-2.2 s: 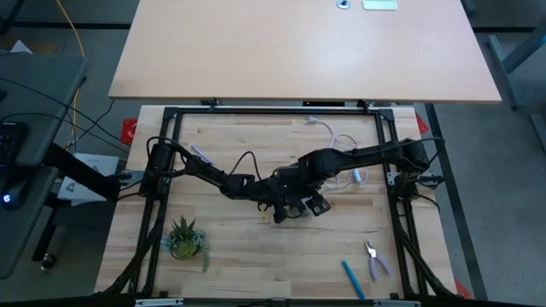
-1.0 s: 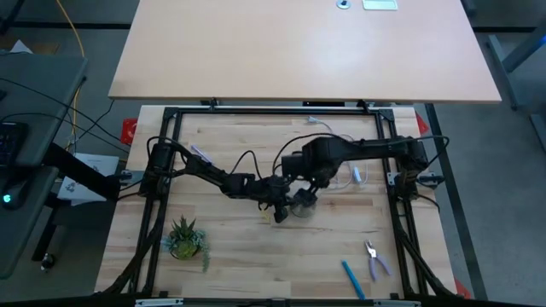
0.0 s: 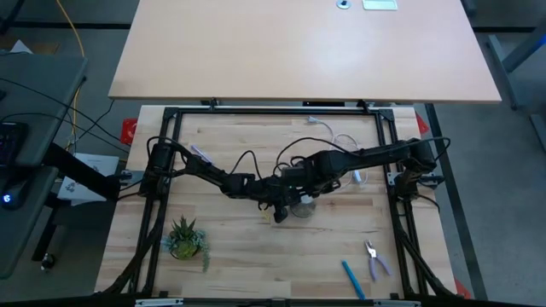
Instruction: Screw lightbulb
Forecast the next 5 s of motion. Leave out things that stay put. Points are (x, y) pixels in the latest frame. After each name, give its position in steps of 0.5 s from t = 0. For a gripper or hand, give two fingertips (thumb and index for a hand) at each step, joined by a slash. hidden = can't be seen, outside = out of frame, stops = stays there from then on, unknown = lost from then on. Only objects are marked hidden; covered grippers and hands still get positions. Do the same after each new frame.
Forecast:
robot's right gripper: (298, 198)/(316, 192) (296, 196)/(313, 190) (300, 199)/(309, 190) (308, 207)/(301, 195) (307, 206)/(300, 194) (308, 206)/(301, 194) (308, 206)/(298, 189) (307, 211)/(307, 191) (301, 197)/(318, 187) (294, 203)/(313, 196) (299, 205)/(317, 197)

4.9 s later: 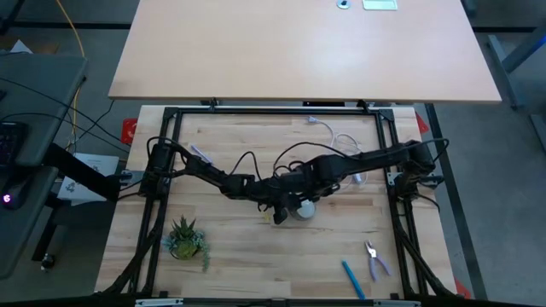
white light bulb: (305, 207) (308, 209) (309, 208) (311, 205) hidden (311, 185) (301, 171) (290, 161) (275, 171) (259, 177) (247, 172)
robot's left gripper: (293, 204)/(293, 204) (293, 204)/(293, 204) (293, 204)/(293, 204) (291, 202)/(291, 202) (270, 175)/(270, 175) (241, 155)/(241, 155) (240, 153)/(240, 153) (228, 151)/(228, 151) (230, 151)/(230, 151) (231, 153)/(231, 153) (211, 149)/(211, 149)
robot's right gripper: (296, 204)/(314, 196) (301, 211)/(318, 203) (301, 210)/(313, 204) (310, 205)/(321, 197) (326, 189)/(333, 177) (302, 182)/(308, 174) (298, 174)/(302, 164) (291, 166)/(295, 157) (289, 168)/(294, 152) (290, 169)/(296, 154) (319, 161)/(324, 145)

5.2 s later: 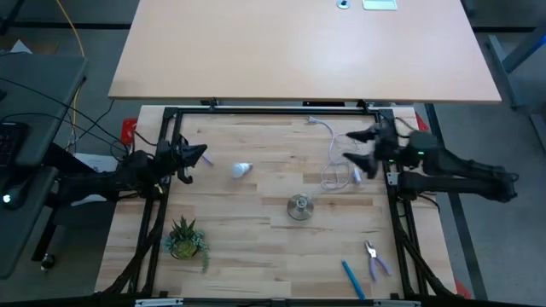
white light bulb: (241, 170) (240, 164) (240, 166) (247, 175) (253, 180) (258, 180) (267, 178) (277, 174) (284, 165) (284, 164) (277, 170)
human hand: outside outside outside outside outside outside outside outside (0, 201)/(9, 187) (0, 191)/(18, 176) (0, 190)/(16, 176)
robot's left gripper: (207, 146)/(207, 146) (216, 159)/(216, 159) stops
robot's right gripper: (338, 154)/(341, 136) (382, 145)/(381, 125) (356, 163)/(355, 144) (343, 182)/(342, 163) stops

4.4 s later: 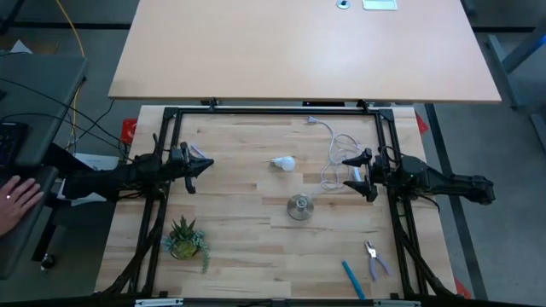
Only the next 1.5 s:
white light bulb: (285, 163) (278, 169) (272, 174) (265, 180)

